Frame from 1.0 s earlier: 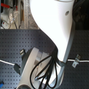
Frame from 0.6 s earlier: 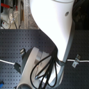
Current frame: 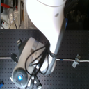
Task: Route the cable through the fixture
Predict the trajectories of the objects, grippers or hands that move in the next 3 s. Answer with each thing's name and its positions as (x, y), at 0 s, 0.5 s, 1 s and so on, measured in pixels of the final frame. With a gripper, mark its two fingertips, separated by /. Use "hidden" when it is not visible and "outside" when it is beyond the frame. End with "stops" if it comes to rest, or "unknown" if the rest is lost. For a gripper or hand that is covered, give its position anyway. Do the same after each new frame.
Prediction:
robot gripper: (30, 58)/(29, 60) (26, 57)/(25, 60) (28, 60)/(27, 63) (27, 60)/(26, 62) (25, 59)/(24, 61) (23, 58)/(23, 60) (22, 57)/(21, 60)

